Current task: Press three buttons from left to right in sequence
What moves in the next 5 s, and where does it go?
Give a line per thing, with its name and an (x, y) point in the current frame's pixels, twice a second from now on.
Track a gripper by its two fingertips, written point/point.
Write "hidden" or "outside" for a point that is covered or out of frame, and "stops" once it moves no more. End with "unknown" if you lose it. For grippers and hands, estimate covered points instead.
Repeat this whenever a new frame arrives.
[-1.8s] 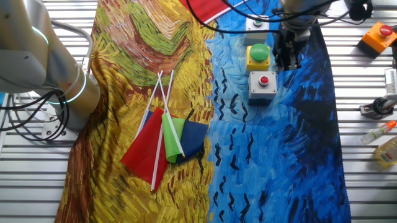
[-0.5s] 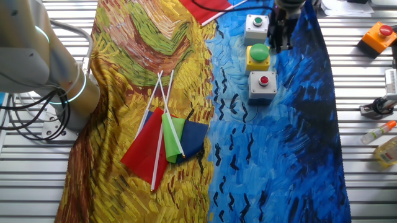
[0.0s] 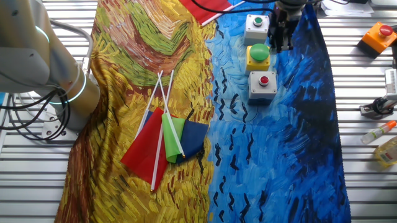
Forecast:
gripper: (272, 54)/(272, 54) (271, 54)/(271, 54) (271, 54)/(271, 54) (271, 54)/(271, 54) (271, 54)/(271, 54) (271, 54)/(271, 54) (271, 54)/(271, 54) (271, 54)/(271, 54) (270, 54)/(270, 54) (262, 49)/(262, 49) (261, 44)/(261, 44)

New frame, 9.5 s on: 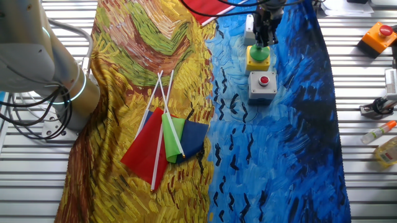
gripper: (259, 48)/(259, 48) (258, 48)/(258, 48) (259, 49)/(259, 49) (258, 47)/(258, 47) (258, 43)/(258, 43) (258, 43)/(258, 43) (257, 39)/(258, 43) (255, 33)/(258, 43) (252, 24)/(256, 39) (251, 17)/(254, 31) (252, 9)/(255, 24)

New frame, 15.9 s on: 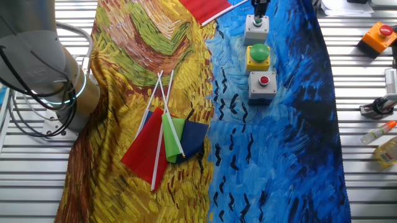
gripper: (253, 6)/(256, 20) (254, 7)/(256, 21) (254, 8)/(256, 22) (254, 9)/(257, 23) (254, 8)/(256, 22) (253, 5)/(256, 19) (253, 0)/(256, 15) outside/(255, 11) outside/(254, 8) stops

